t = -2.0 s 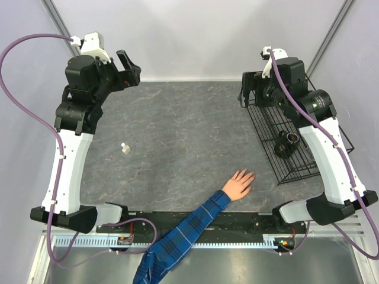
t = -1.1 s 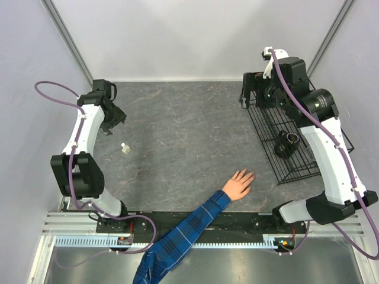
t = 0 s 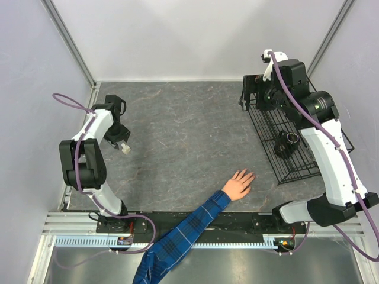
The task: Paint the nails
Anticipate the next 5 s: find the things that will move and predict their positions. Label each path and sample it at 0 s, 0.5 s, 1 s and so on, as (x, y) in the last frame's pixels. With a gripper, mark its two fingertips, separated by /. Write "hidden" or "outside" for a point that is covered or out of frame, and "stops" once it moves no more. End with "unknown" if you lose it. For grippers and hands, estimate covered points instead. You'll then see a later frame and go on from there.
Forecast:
small nail polish bottle with white cap: (126, 149) (126, 149) (160, 153) (184, 156) (186, 157) (187, 157) (187, 157) (187, 157) (187, 157) (187, 157) (195, 150)
robot's left gripper: (119, 148)/(125, 142) (121, 149)/(124, 145) (158, 149)/(158, 149) (186, 154)/(186, 154) (173, 143)/(185, 142) (129, 142)/(142, 135) (132, 140)/(145, 134) (132, 138)/(147, 134) (133, 138)/(148, 135) stops
robot's right gripper: (241, 101)/(265, 99) (241, 103)/(264, 101) (237, 113)/(259, 111) (236, 123)/(257, 121) (232, 126)/(253, 122) (190, 156)/(200, 141) (185, 159)/(189, 149) (185, 157)/(188, 150) (185, 156)/(187, 151) (186, 158)/(187, 153) (188, 154)/(188, 154)

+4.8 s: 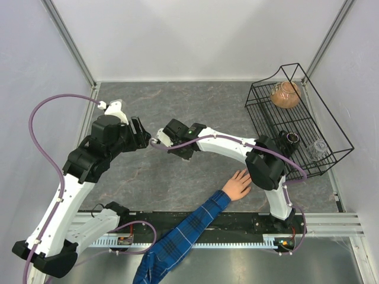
small nail polish bottle with white cap: (187, 157) (208, 140) (210, 151) (207, 152) (204, 153) (202, 146) (199, 136) (200, 132) (202, 126) (203, 113) (205, 115)
robot's left gripper: (135, 138)/(150, 135) (147, 132)/(161, 132) (191, 144)/(194, 150) (202, 150)/(202, 158) (205, 153)/(205, 161) (200, 138)/(204, 151) (199, 134)/(205, 147) (203, 136)/(205, 138) (203, 128)/(205, 129) (207, 113)/(209, 115) (209, 116)/(211, 118)
robot's right gripper: (187, 155)/(187, 155) (209, 138)/(209, 138) (213, 148)/(213, 148) (209, 148)/(209, 148) (207, 149)/(207, 149) (205, 140)/(205, 140) (205, 131)/(205, 131) (204, 132)/(208, 131) (203, 113)/(214, 111) (202, 102)/(211, 102) (203, 104)/(203, 104)

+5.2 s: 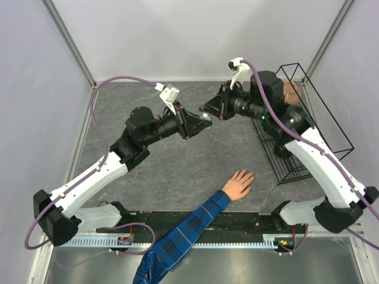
small nail polish bottle with white cap: (205, 116) (199, 110) (197, 99) (205, 103) (206, 104) (204, 110) (209, 110) (209, 106) (207, 106) (201, 106) (201, 106)
robot's left gripper: (209, 119)/(210, 120) (205, 125)/(205, 126) (204, 106)/(206, 107) (211, 104)/(214, 105) (211, 107)/(213, 109) (207, 122)/(208, 123) (211, 114)/(213, 117) (214, 108)/(217, 110) (212, 110)/(214, 112) (202, 123)/(201, 125) (208, 114)/(210, 116)
robot's right gripper: (202, 108)/(202, 108) (197, 111)/(197, 110) (203, 92)/(215, 91) (202, 93)/(210, 93) (206, 99)/(206, 99) (201, 112)/(201, 112) (216, 86)/(230, 85) (206, 99)/(216, 98) (209, 102)/(209, 102) (197, 113)/(197, 113) (198, 96)/(210, 92)

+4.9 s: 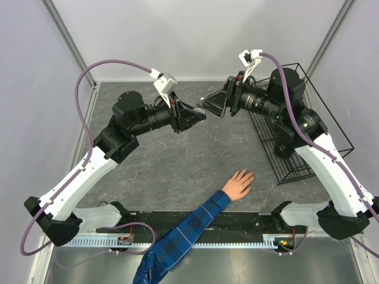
small nail polish bottle with white cap: (200, 106) (204, 105) (207, 105) (205, 112) (203, 114) (204, 110) (203, 111) (202, 114) (201, 111) (199, 108) (198, 109)
robot's left gripper: (204, 113)/(206, 115) (213, 112)/(216, 114) (212, 105)/(215, 107) (212, 121)/(213, 124) (202, 115)/(203, 118) (210, 113)/(213, 115) (211, 114)/(213, 116) (209, 135)/(208, 138) (205, 118)/(206, 121) (202, 114)/(203, 116) (202, 112)/(203, 115)
robot's right gripper: (198, 103)/(208, 97) (202, 95)/(209, 93) (207, 98)/(213, 97) (203, 113)/(204, 112) (203, 109)/(214, 100) (199, 102)/(210, 99) (204, 105)/(205, 105) (200, 124)/(200, 123) (200, 112)/(206, 100) (202, 99)/(212, 92) (197, 106)/(203, 103)

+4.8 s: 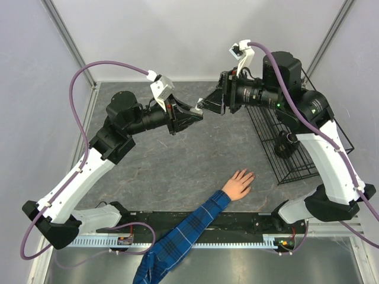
small nail polish bottle with white cap: (198, 108) (199, 110) (200, 112) (200, 113) (199, 113) (197, 112) (197, 113) (197, 114) (197, 114) (198, 117) (201, 128)
robot's left gripper: (201, 113)/(203, 116) (204, 120)/(205, 123) (205, 138)/(204, 140) (204, 117)/(205, 120) (201, 116)/(202, 119) (200, 116)/(201, 119) (201, 117)/(202, 120) (200, 118)/(201, 122) (201, 118)/(202, 122) (202, 120)/(202, 123) (203, 124)/(203, 128)
robot's right gripper: (199, 104)/(207, 100) (200, 112)/(200, 112) (202, 127)/(202, 127) (202, 118)/(206, 108) (201, 103)/(209, 96) (202, 110)/(208, 106) (198, 113)/(203, 109) (198, 111)/(202, 108) (198, 111)/(201, 108) (203, 111)/(203, 111) (204, 115)/(204, 115)

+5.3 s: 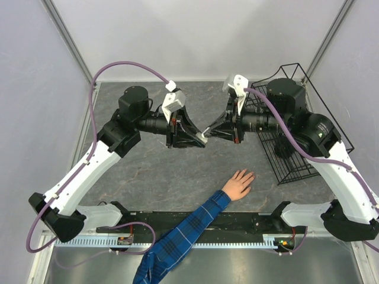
small nail polish bottle with white cap: (203, 135) (197, 123) (198, 114) (199, 114) (199, 114) (198, 120) (192, 123) (187, 111) (187, 112) (189, 113) (191, 118)
robot's left gripper: (206, 141)/(205, 144) (203, 143)/(203, 146) (204, 117)/(206, 121) (203, 105)/(205, 108) (203, 105)/(206, 108) (203, 132)/(203, 135) (197, 126)/(197, 129) (190, 114)/(191, 117) (190, 116)/(191, 119) (192, 117)/(193, 120) (194, 123)/(195, 126)
robot's right gripper: (206, 130)/(206, 130) (202, 140)/(205, 126) (200, 104)/(214, 97) (202, 94)/(215, 91) (201, 97)/(205, 95) (197, 119)/(197, 119) (195, 124)/(198, 116) (195, 102)/(206, 93) (191, 109)/(199, 104) (189, 111)/(194, 108) (191, 114)/(193, 113)

